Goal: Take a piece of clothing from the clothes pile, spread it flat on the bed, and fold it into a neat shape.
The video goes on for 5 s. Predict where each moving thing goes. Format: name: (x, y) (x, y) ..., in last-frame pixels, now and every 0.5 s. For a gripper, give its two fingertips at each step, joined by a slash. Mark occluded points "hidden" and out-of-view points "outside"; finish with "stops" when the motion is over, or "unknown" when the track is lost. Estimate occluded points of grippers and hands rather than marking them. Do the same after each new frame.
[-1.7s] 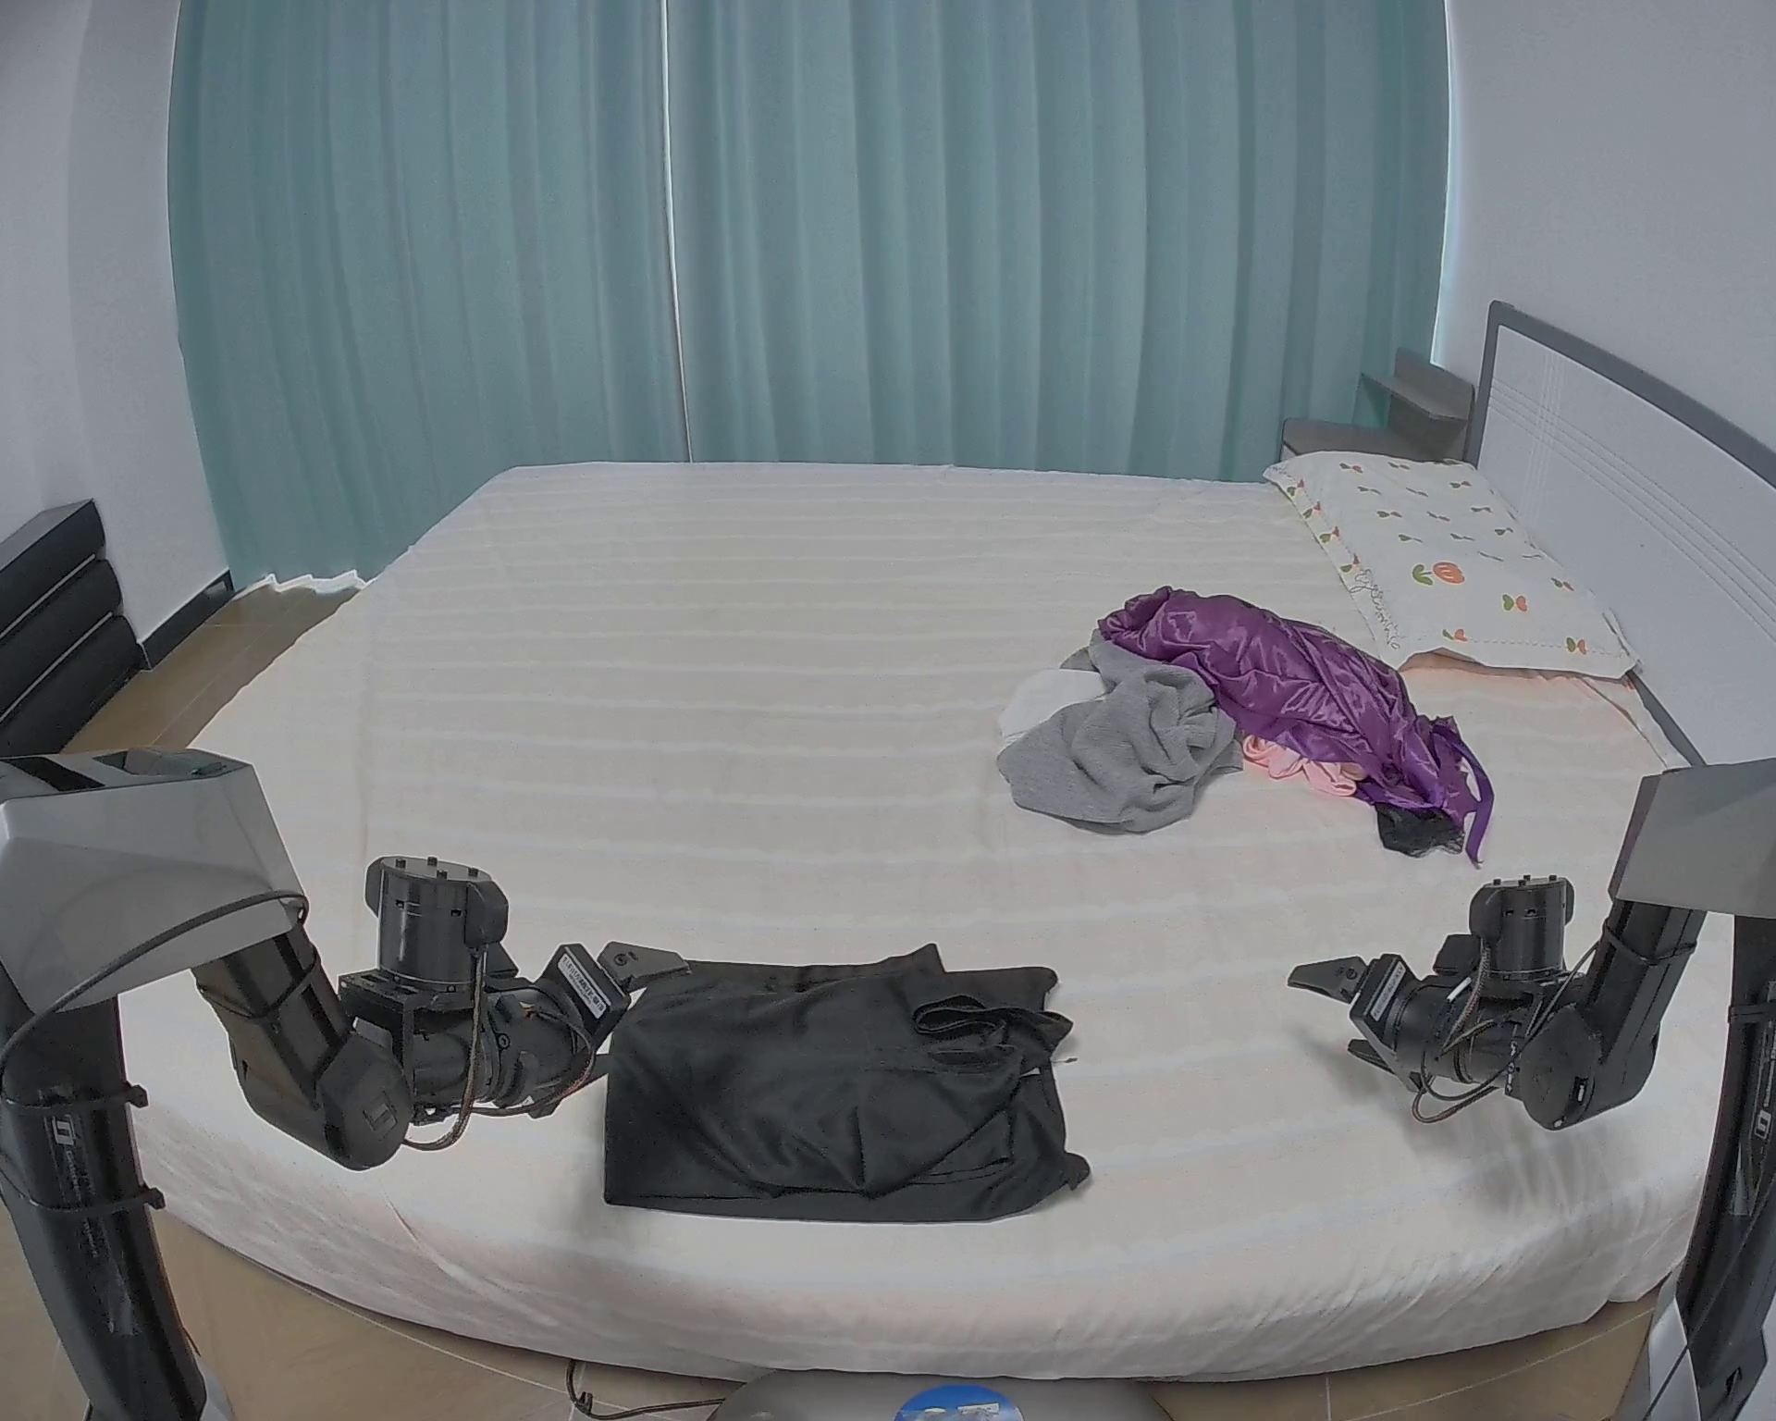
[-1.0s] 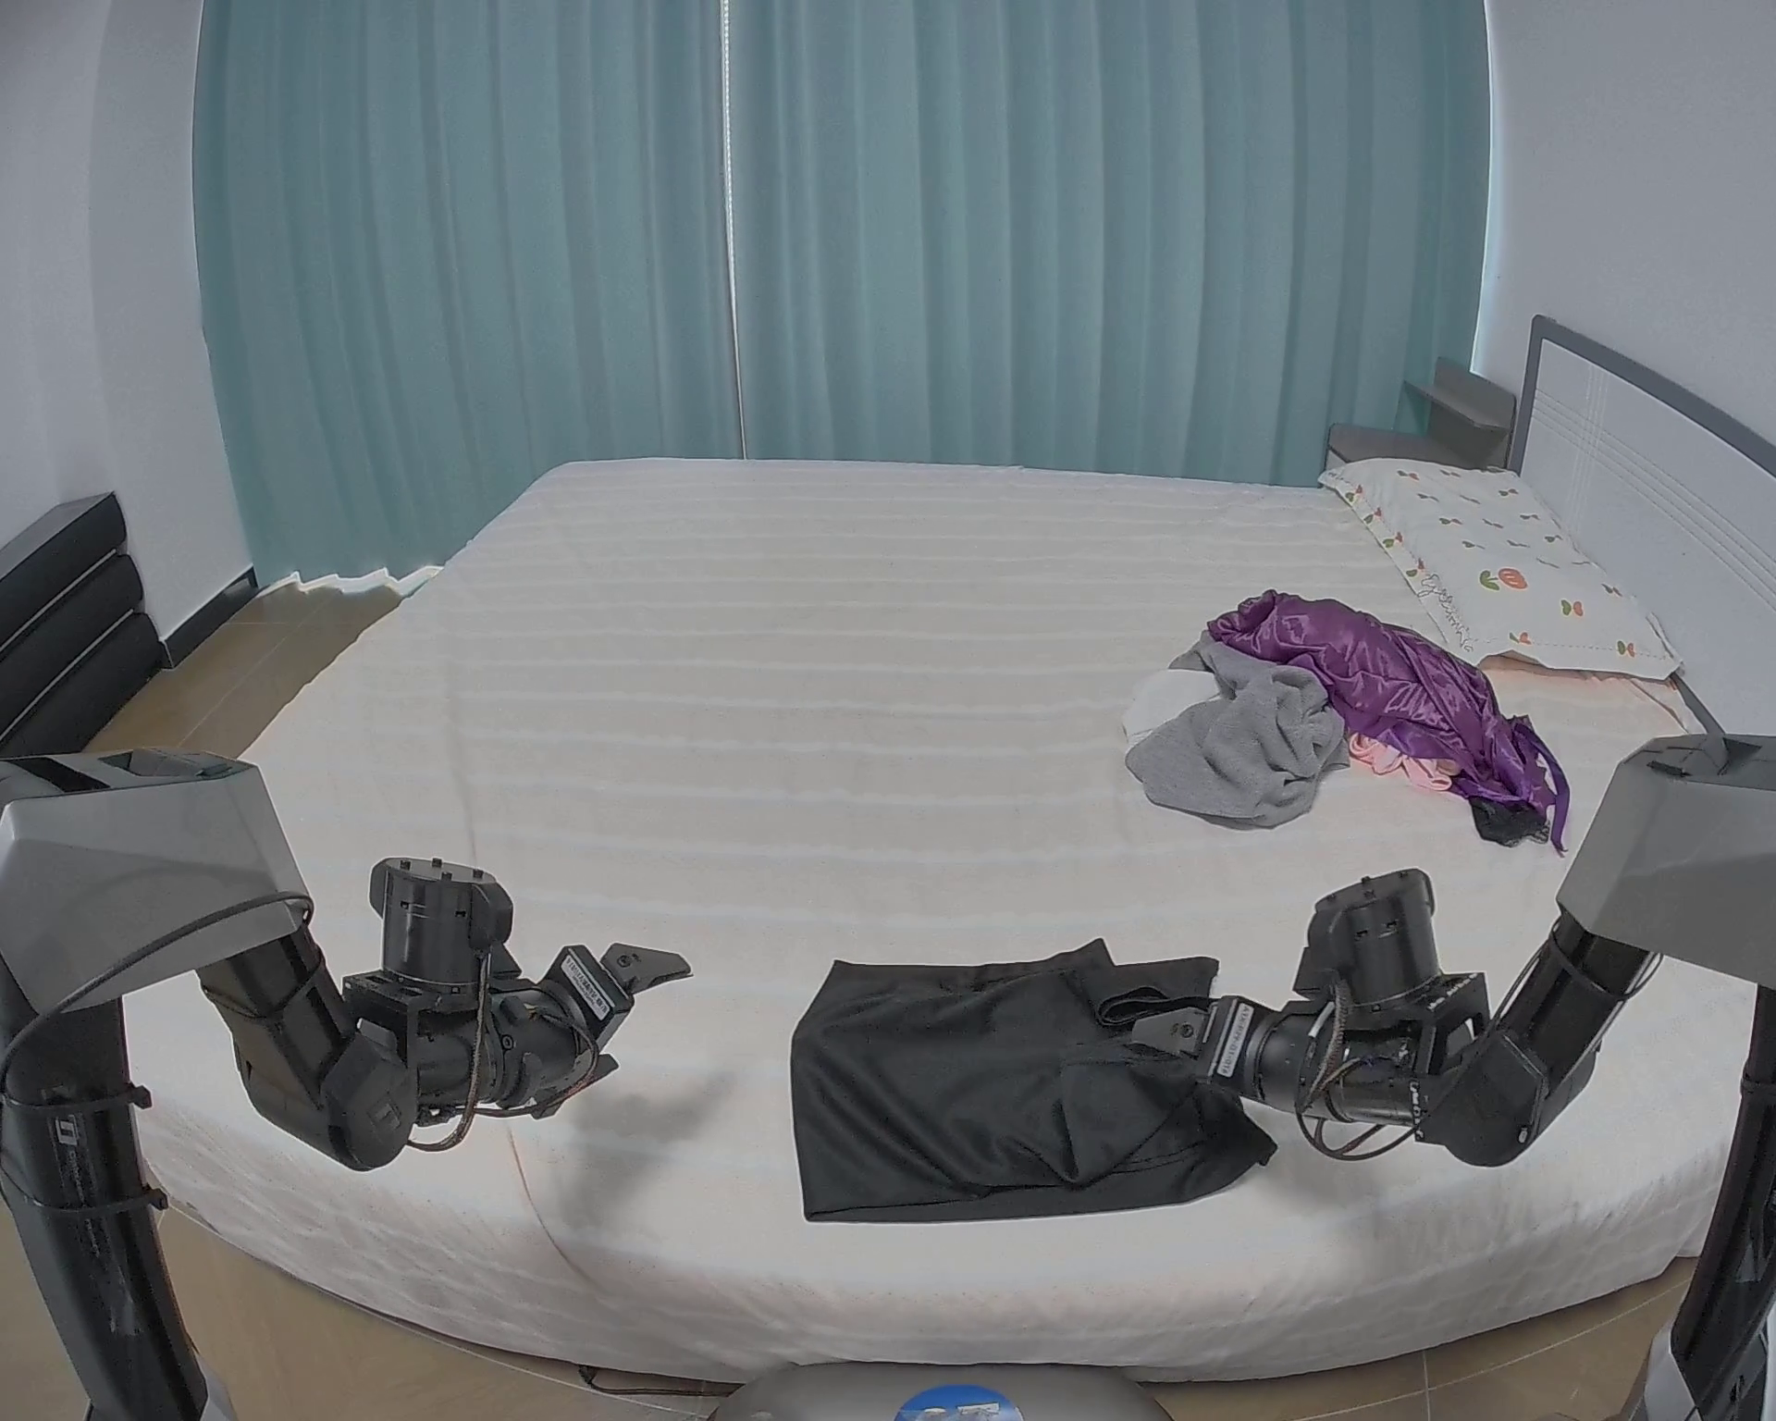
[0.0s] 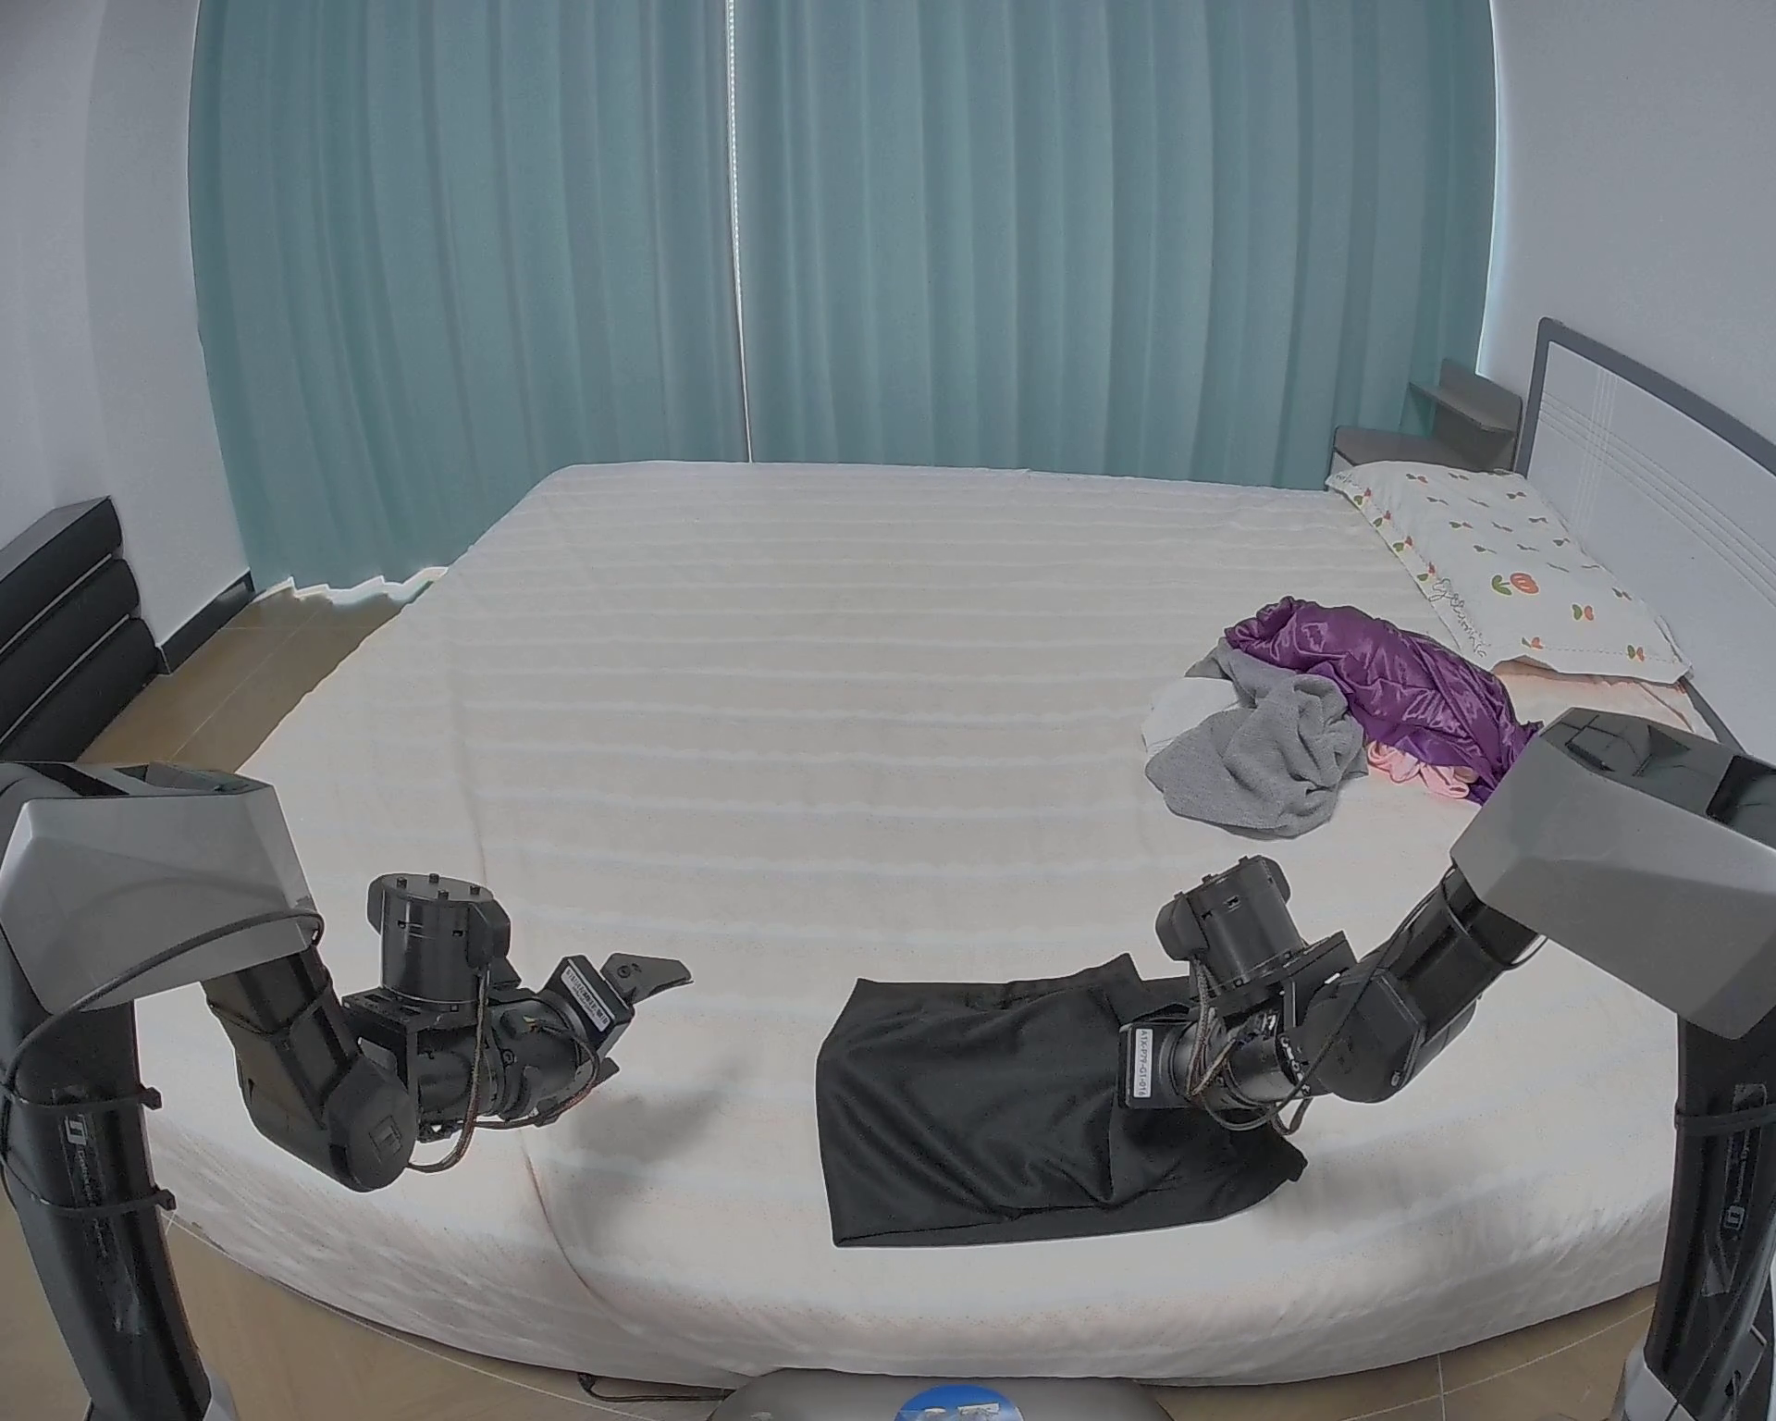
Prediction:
robot's left gripper: (613, 1059)/(682, 971) (613, 1060)/(682, 972) (612, 1063)/(682, 975) (600, 1073)/(670, 985) (589, 1087)/(657, 999) (588, 1086)/(655, 999) (592, 1082)/(660, 996) stops
robot's right gripper: (1143, 1075)/(1160, 1075) (1228, 1105)/(1236, 1105) (1274, 1138)/(1297, 1138) (1191, 1033)/(1302, 1073) (1078, 1003)/(1178, 1063) (1068, 980)/(1168, 1038) (1218, 899)/(1301, 963) (1179, 879)/(1259, 942) (1131, 923)/(1217, 979) (1178, 964)/(1193, 973) (1231, 959)/(1235, 963)

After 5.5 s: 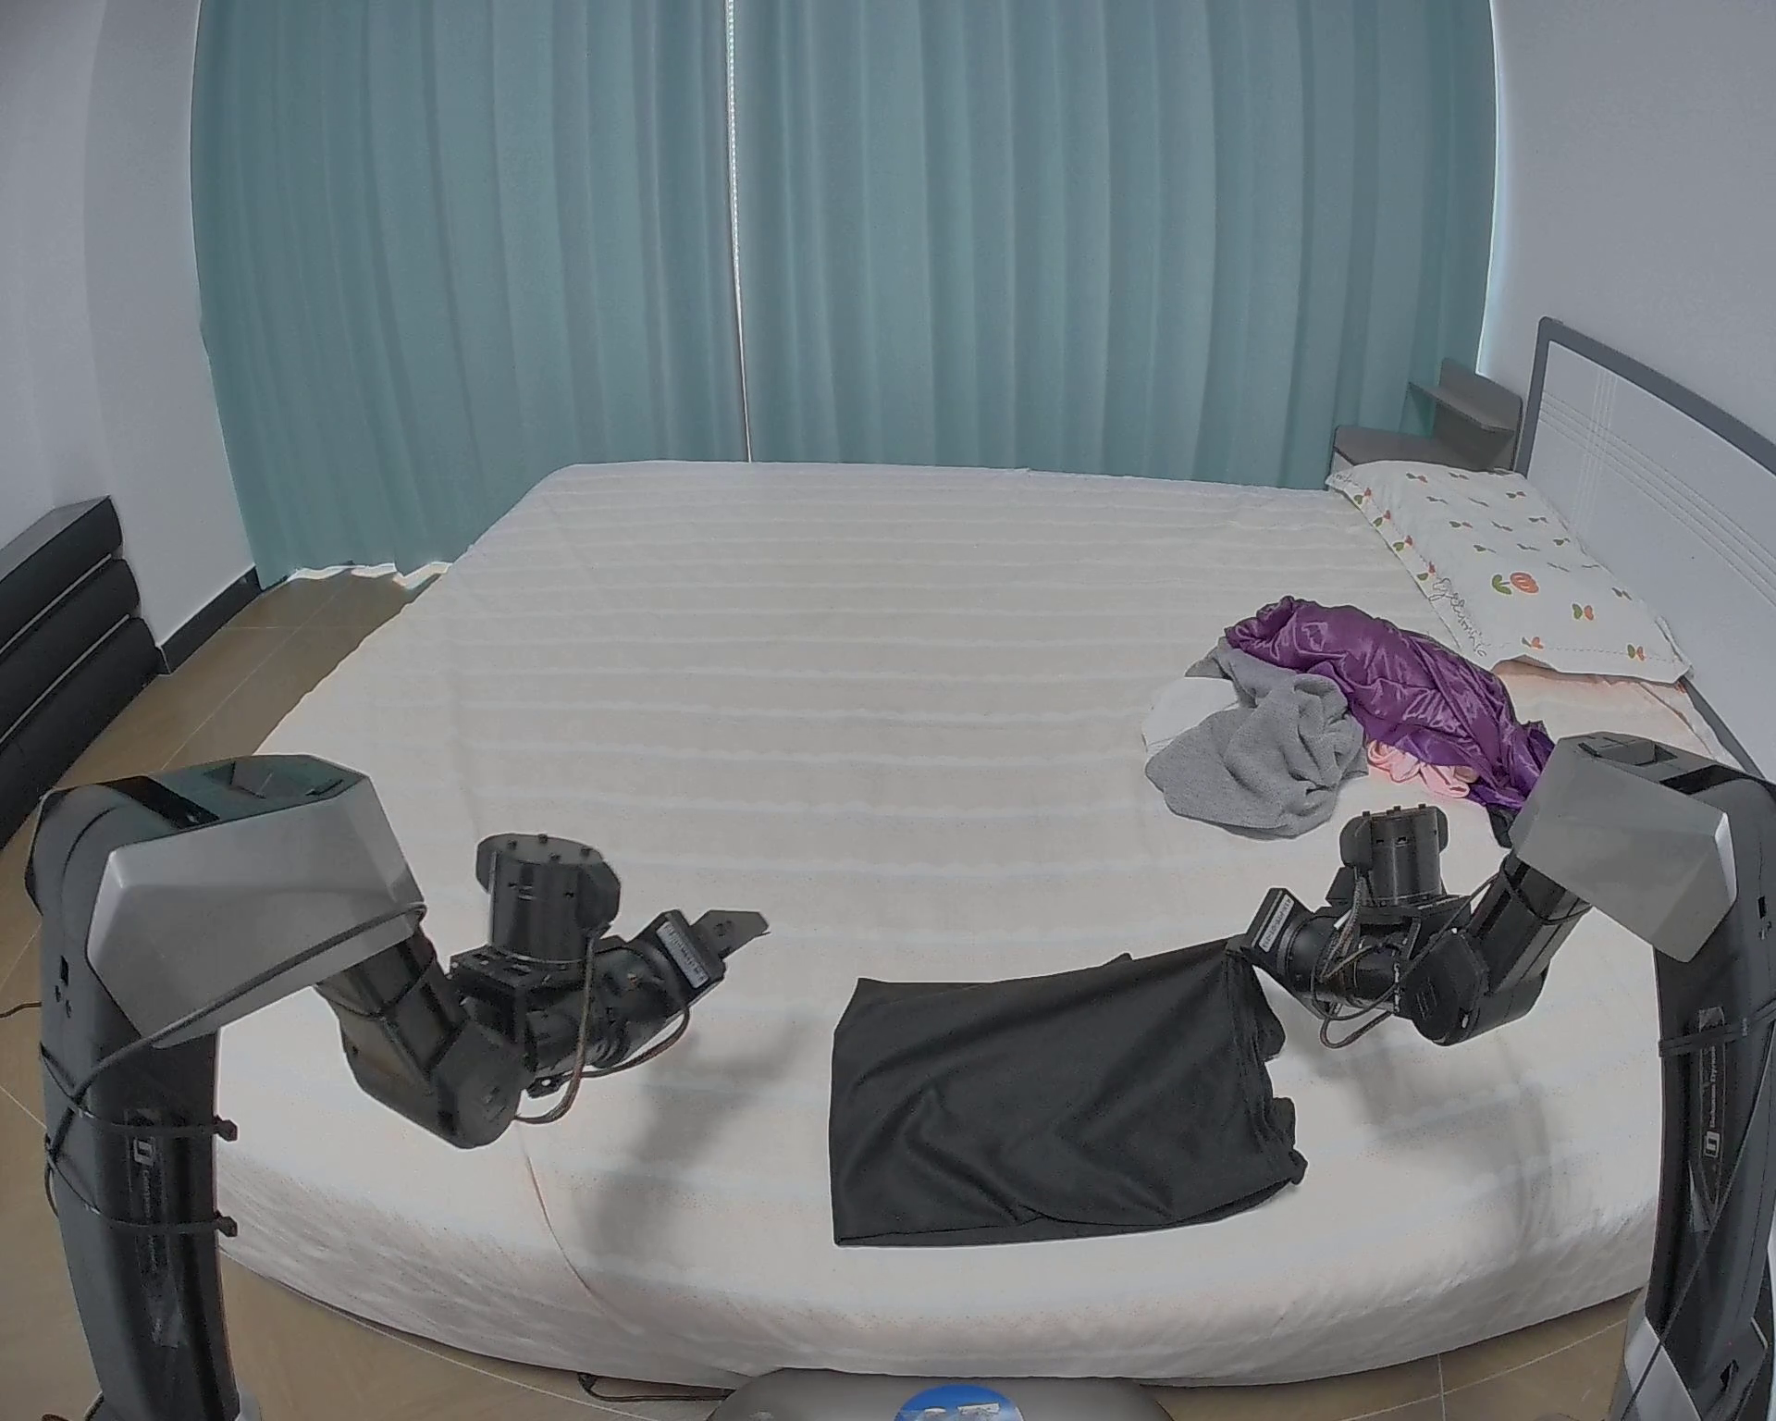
robot's left gripper: (672, 995)/(758, 923) (823, 992)/(929, 944) (831, 1002)/(935, 957) (852, 969)/(858, 966) (823, 961)/(829, 957) (802, 968)/(832, 951) (763, 979)/(855, 912) (732, 964)/(819, 892) stops
robot's right gripper: (1235, 947)/(1239, 950) (1236, 955)/(1239, 958) (1231, 969)/(1235, 972) (1230, 966)/(1234, 969) (1226, 932)/(1230, 936) (1206, 923)/(1239, 952) (1196, 964)/(1259, 1020) (1187, 1043)/(1256, 1070) (1202, 1086)/(1257, 1094) (1259, 1114)/(1263, 1114) (1284, 1128)/(1288, 1127)

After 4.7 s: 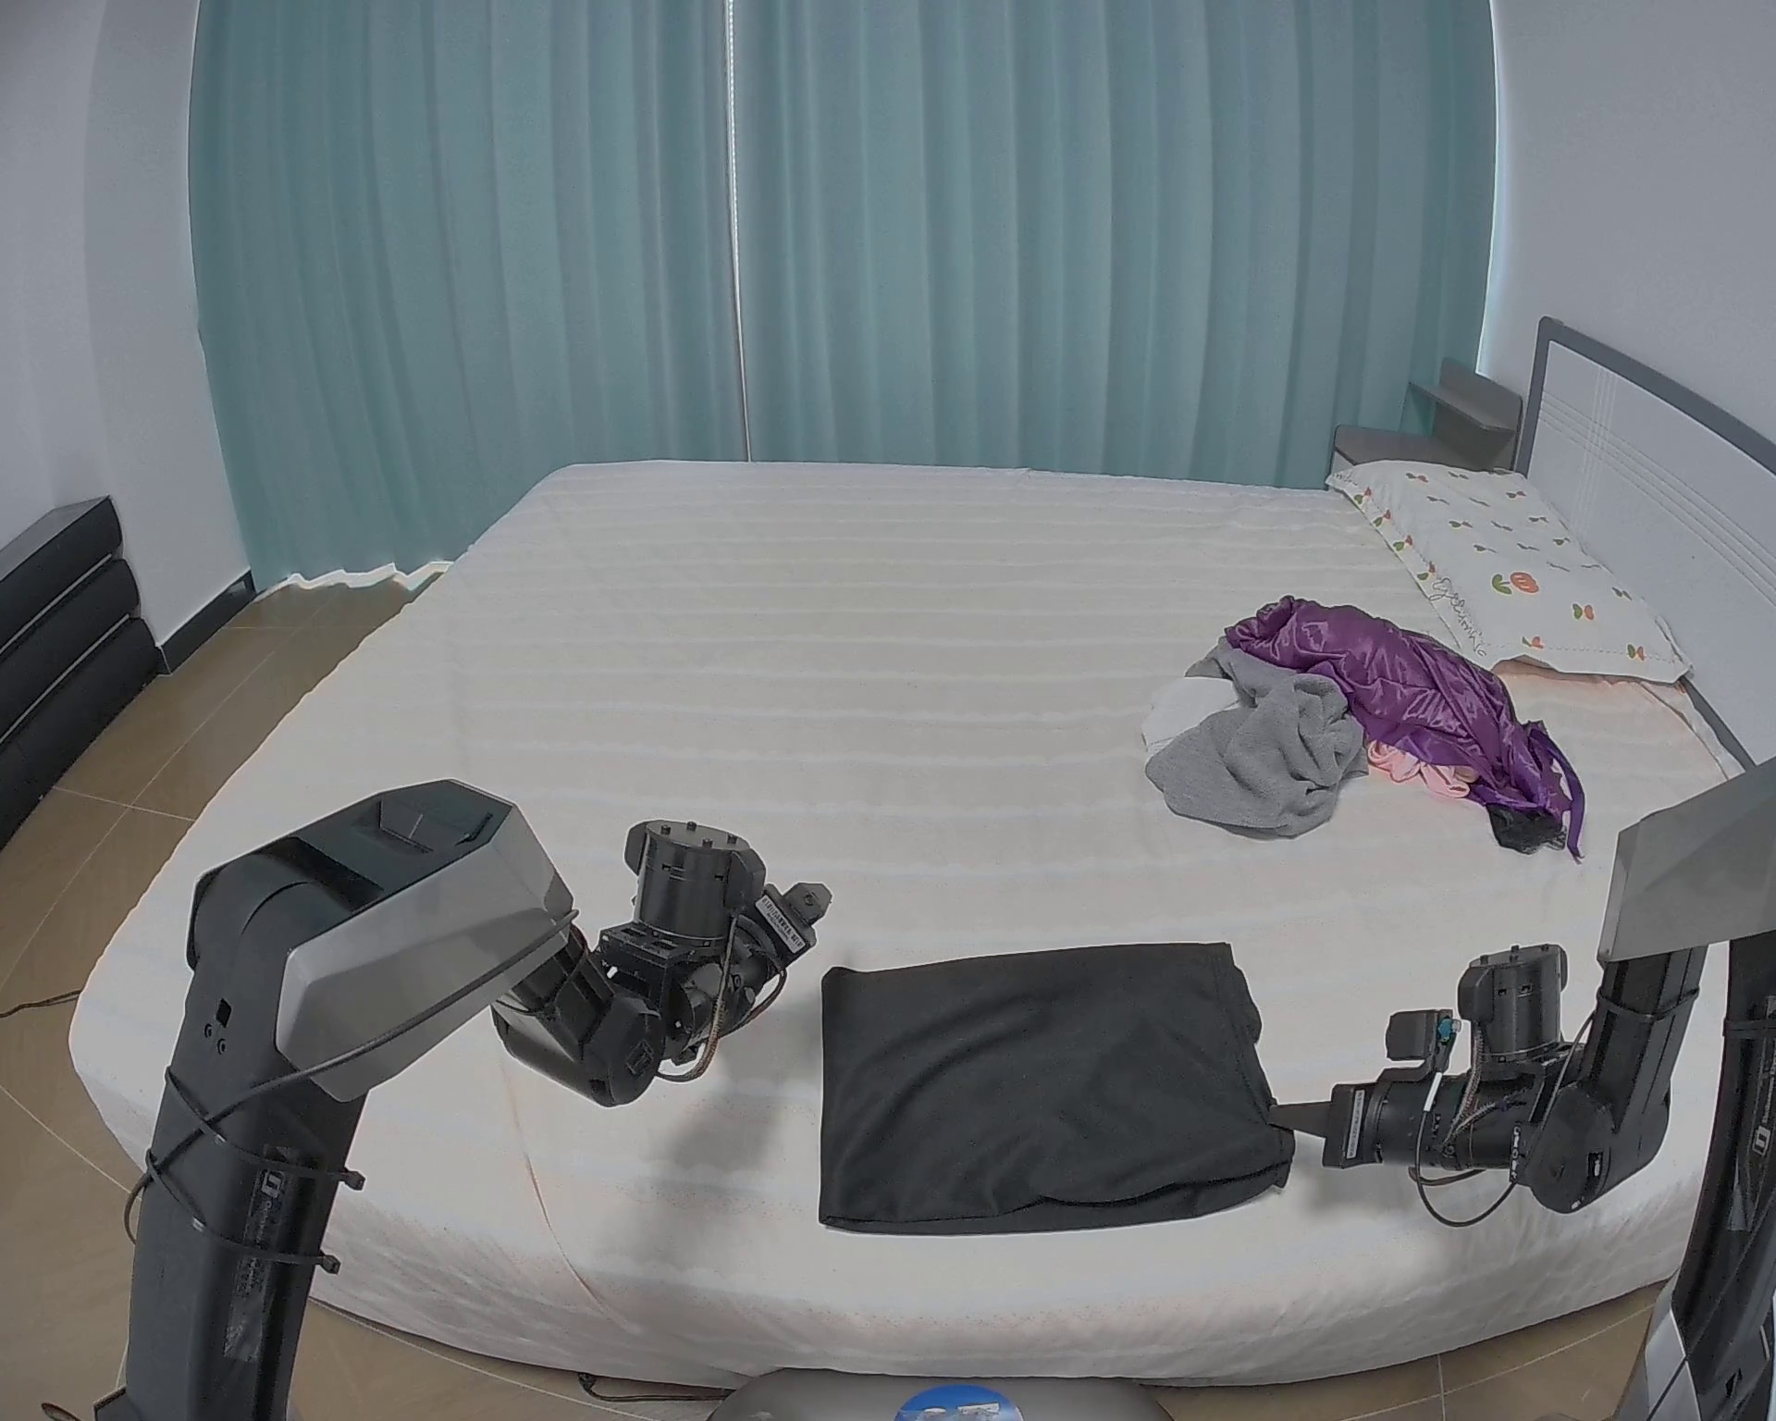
robot's left gripper: (730, 963)/(818, 892) (729, 963)/(817, 892) (729, 962)/(817, 891) (730, 962)/(818, 890) (731, 962)/(819, 891) (730, 962)/(818, 891) (730, 962)/(818, 891) (733, 963)/(821, 892) (739, 964)/(828, 894) (783, 967)/(878, 905) (810, 983)/(904, 938)
robot's right gripper: (1274, 1114)/(1278, 1114) (1290, 1132)/(1295, 1131) (1254, 1130)/(1334, 1110) (1247, 979)/(1311, 1015) (1162, 1049)/(1232, 1086) (1206, 1123)/(1287, 1139) (1218, 1021)/(1295, 1053) (1184, 919)/(1256, 977) (1209, 940)/(1217, 947) stops

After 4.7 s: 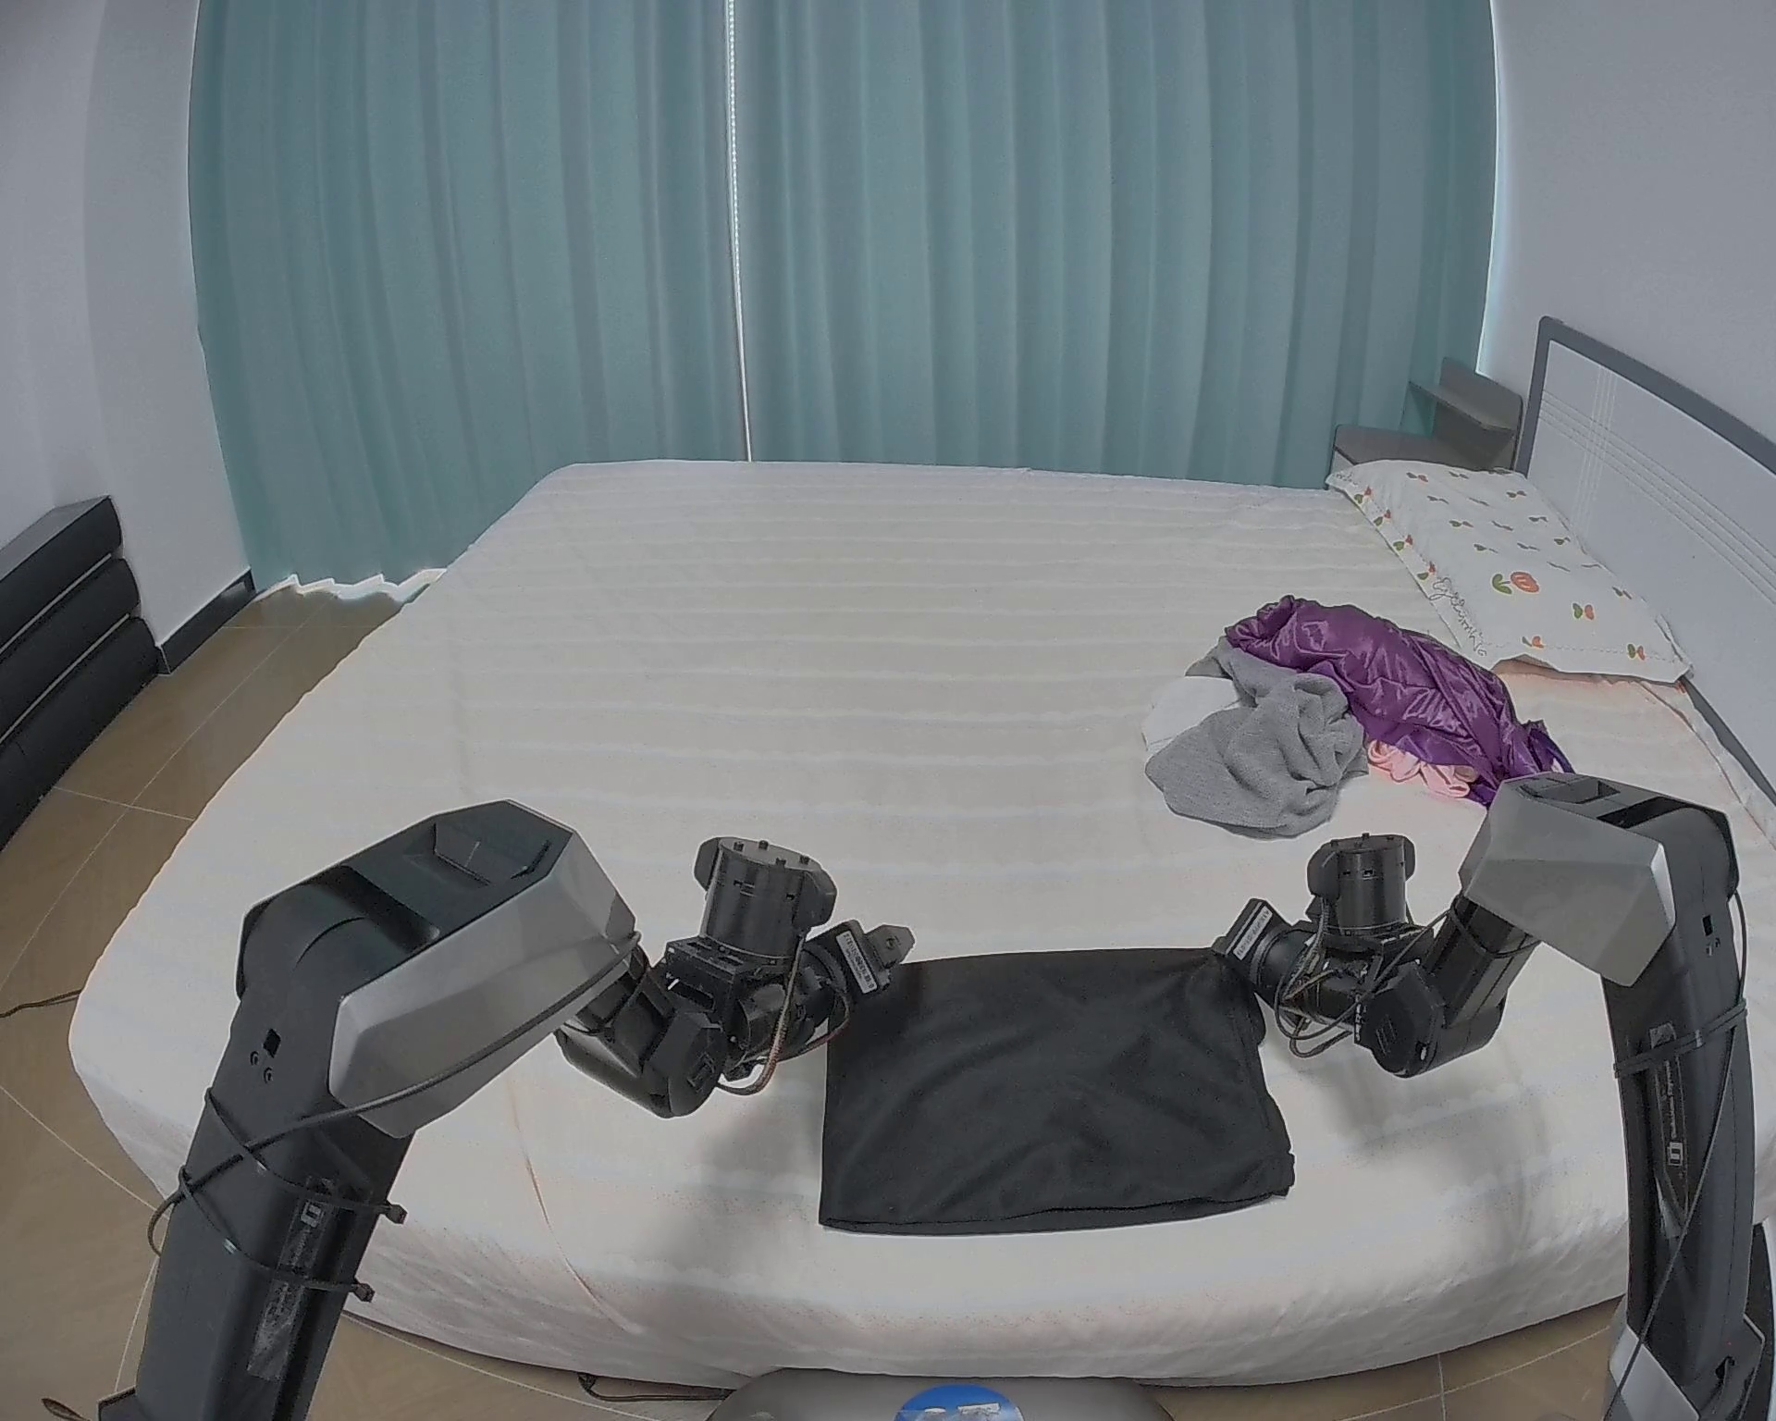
black trousers: (1049, 1093) (1049, 1093) (1049, 1093) (1049, 1091) (1049, 1091) (1046, 1074) (1039, 1041) (1001, 1037) (977, 1046) stops
robot's left gripper: (794, 982)/(895, 931) (841, 967)/(867, 955) (835, 959)/(840, 956) (828, 960)/(840, 953) (781, 987)/(876, 924) (772, 993)/(862, 923) (771, 984)/(858, 911) (767, 981)/(854, 908) (722, 999)/(822, 943) (733, 1027)/(839, 989) (787, 1011)/(794, 1008)
robot's right gripper: (1220, 948)/(1224, 952) (1218, 948)/(1223, 952) (1219, 944)/(1224, 948) (1220, 943)/(1225, 949) (1202, 900)/(1264, 968) (1252, 898)/(1307, 972) stops

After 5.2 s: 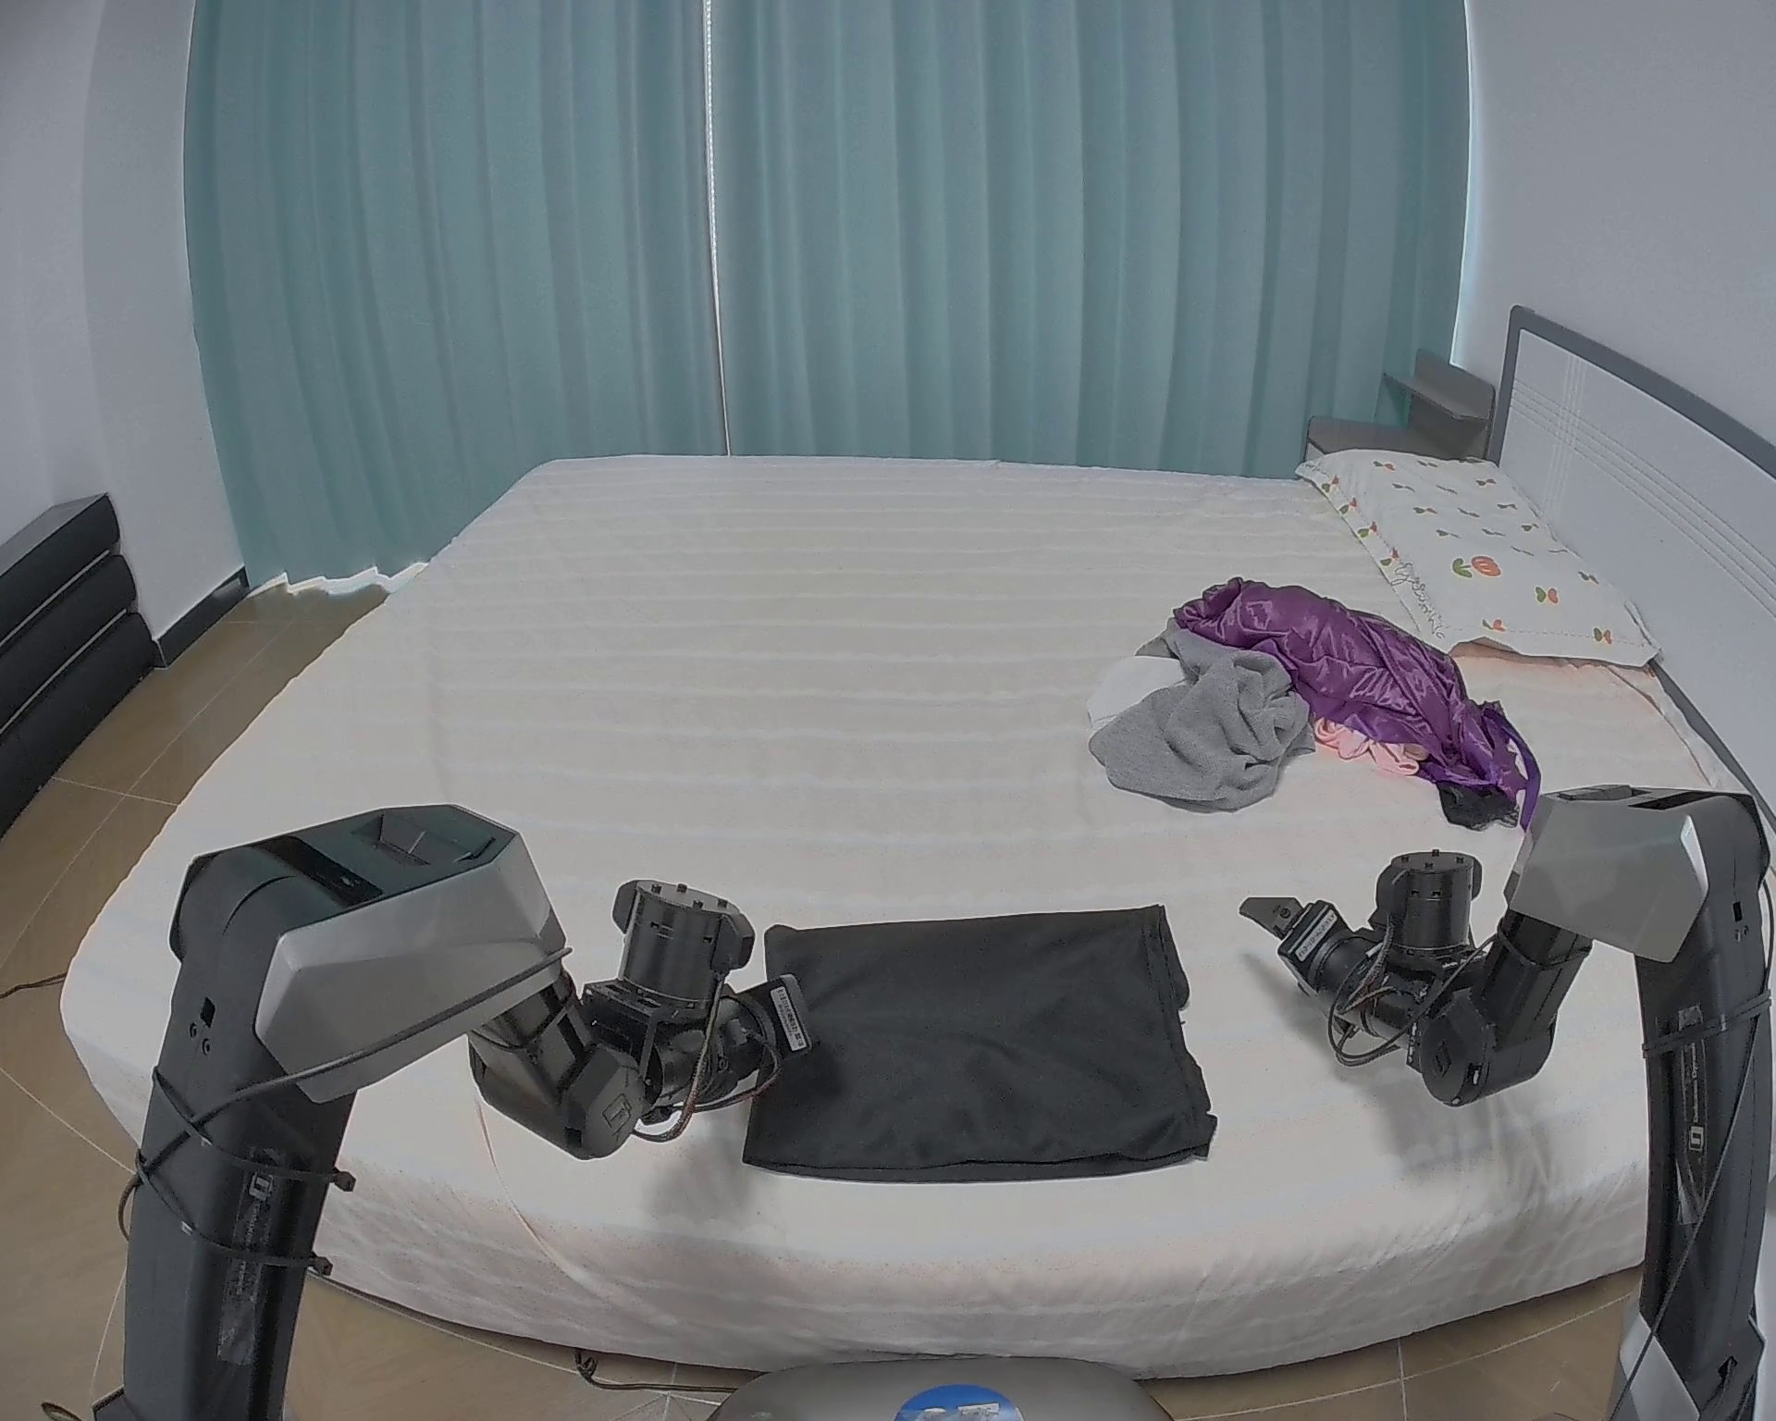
robot's left gripper: (785, 1015)/(792, 1012) (780, 1008)/(788, 1005) (780, 1006)/(787, 1003) (761, 1006)/(769, 1003) (748, 1012)/(755, 1009) (737, 1011)/(744, 1007) (738, 1011)/(745, 1007) (727, 1023)/(764, 1006) (681, 1012)/(776, 948) (599, 914)/(688, 835) (393, 770)/(488, 673)
robot's right gripper: (1248, 910)/(1303, 981) (1248, 910)/(1304, 981) (1248, 910)/(1304, 981) (1248, 910)/(1304, 981) (1248, 910)/(1304, 981) (1248, 910)/(1304, 981) (1248, 910)/(1303, 981) (1248, 910)/(1303, 981) (1251, 911)/(1306, 983) (1339, 862)/(1397, 937) (1553, 793)/(1605, 859)

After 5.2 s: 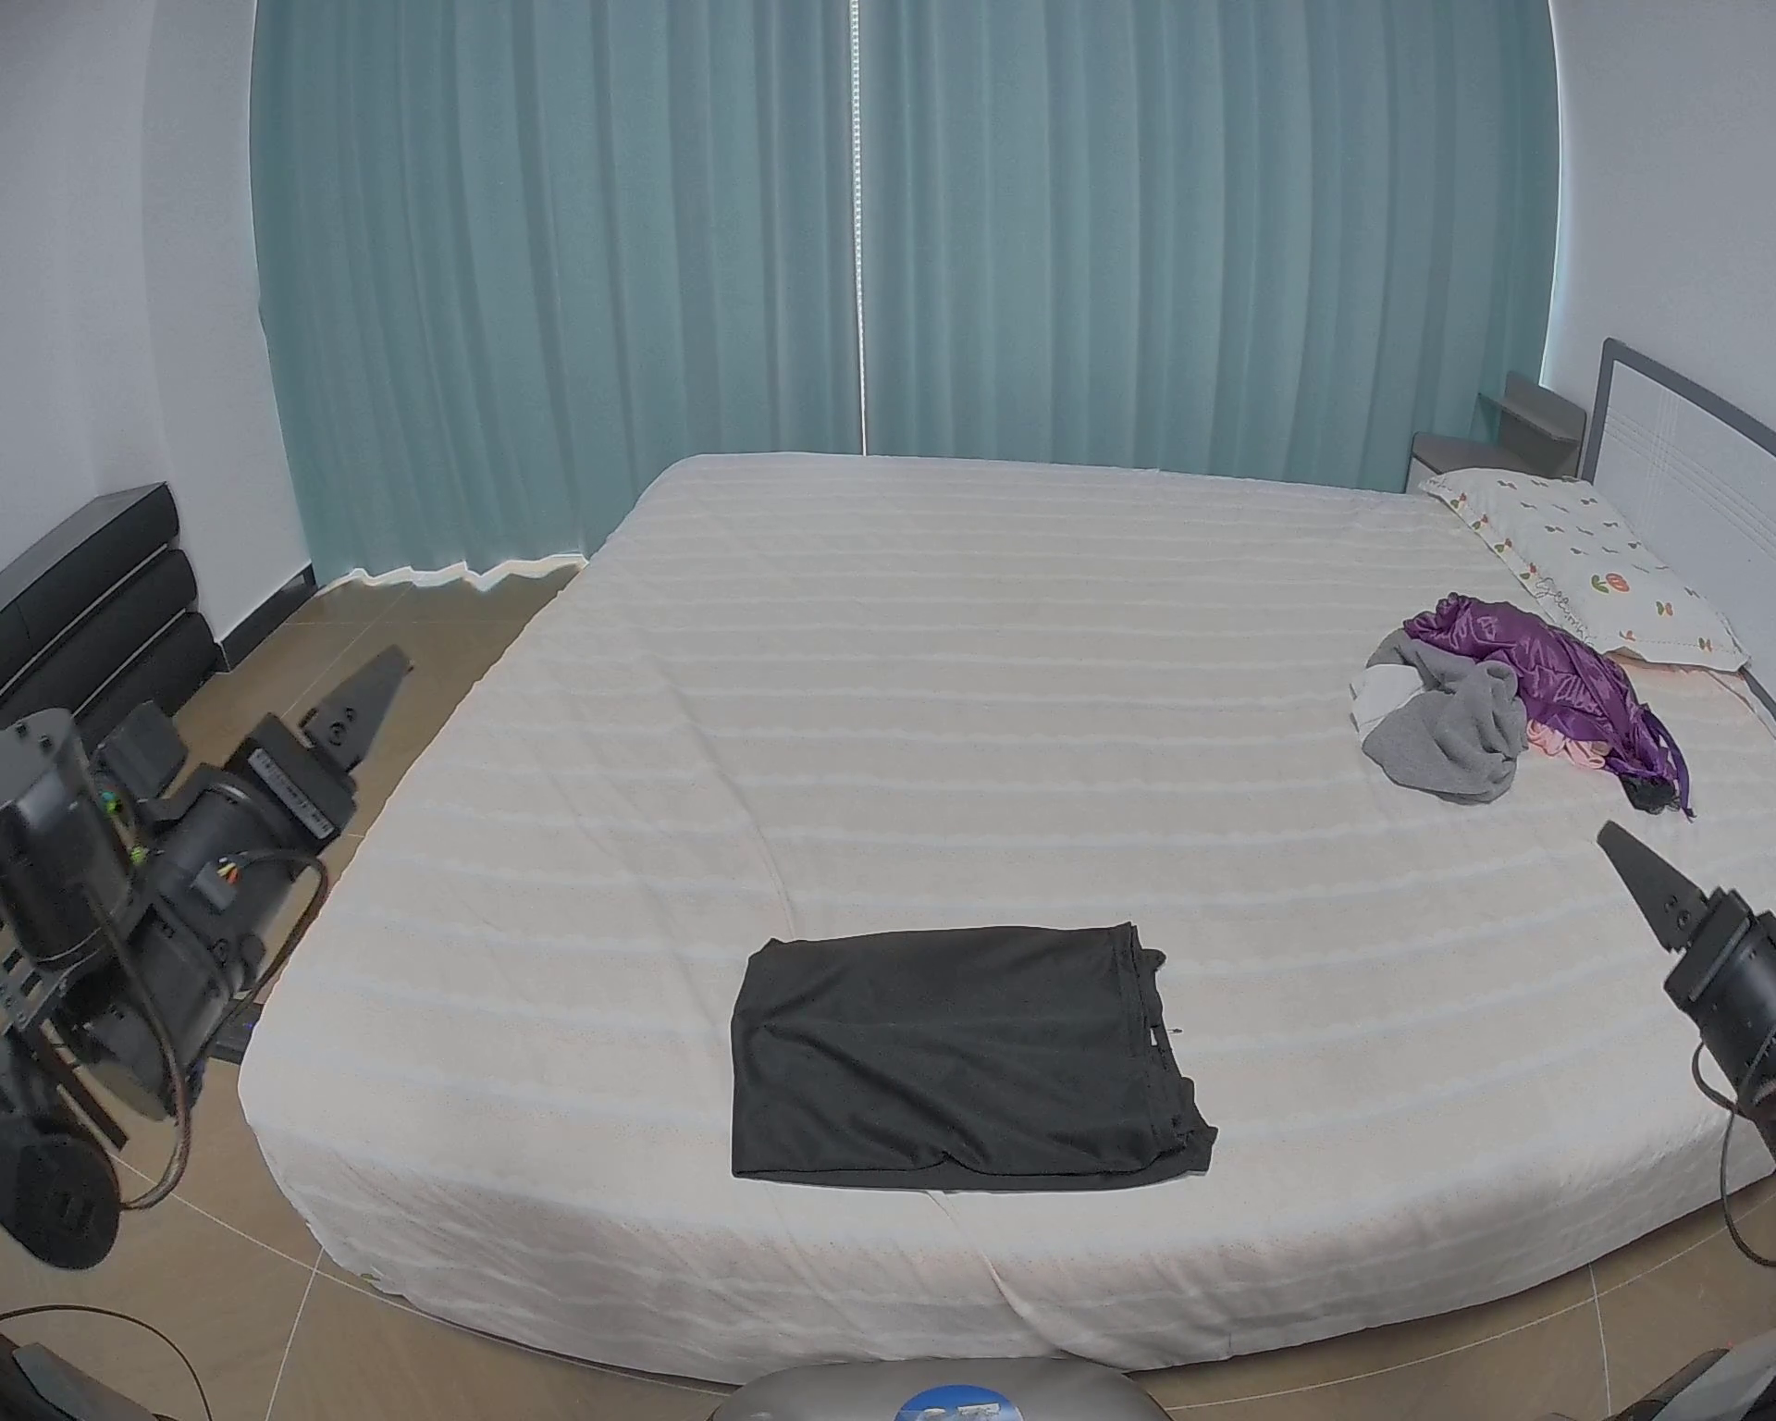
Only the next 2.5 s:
robot's left gripper: (298, 755)/(392, 657) (40, 788)/(123, 721) outside outside/(75, 1142) (78, 1165)/(205, 1248) (80, 1181)/(206, 1248)
robot's right gripper: (1607, 833)/(1656, 887) (1654, 1088)/(1720, 1048) (1767, 1117)/outside (1669, 1197)/outside (1666, 1197)/(1761, 1134) (1669, 1194)/(1764, 1130)

